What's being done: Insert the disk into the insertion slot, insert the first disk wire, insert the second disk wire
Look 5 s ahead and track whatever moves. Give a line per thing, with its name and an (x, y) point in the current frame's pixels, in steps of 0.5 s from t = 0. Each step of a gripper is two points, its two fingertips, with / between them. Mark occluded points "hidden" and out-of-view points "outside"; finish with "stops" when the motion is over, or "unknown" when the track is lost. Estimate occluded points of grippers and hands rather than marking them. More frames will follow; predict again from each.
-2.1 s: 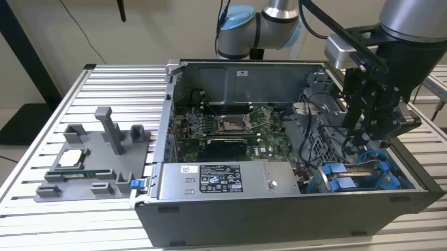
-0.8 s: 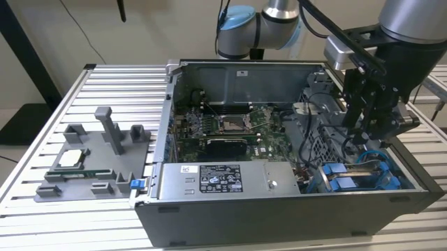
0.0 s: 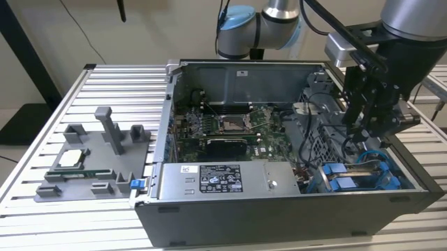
gripper: (344, 107)/(369, 146) (352, 129)/(352, 129) (351, 129)/(351, 129) (352, 129)/(352, 129) (352, 129)/(352, 129) (353, 131)/(353, 131) (354, 133)/(354, 133) (356, 136)/(356, 136) (358, 139)/(358, 139) (359, 142)/(359, 142) (359, 142)/(359, 142)

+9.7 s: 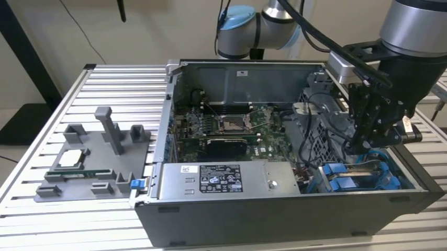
gripper: (358, 149)/(358, 149) (358, 150)/(358, 150) (359, 152)/(359, 152) (360, 153)/(360, 153) (361, 154)/(361, 154) (362, 155)/(362, 155) (362, 155)/(362, 155) (363, 156)/(363, 156) (364, 158)/(364, 158) (365, 157)/(365, 157) (368, 158)/(368, 158)

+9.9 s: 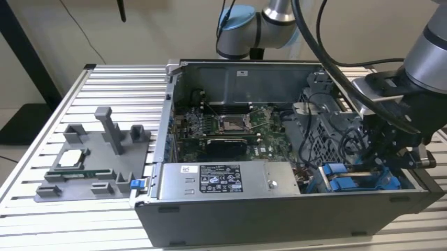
gripper: (370, 161)/(370, 161) (369, 162)/(369, 162) (369, 161)/(369, 161) (368, 161)/(368, 161) (368, 163)/(368, 163) (363, 154)/(375, 172) (360, 137)/(387, 179) (362, 134)/(390, 176) (364, 132)/(392, 174) stops

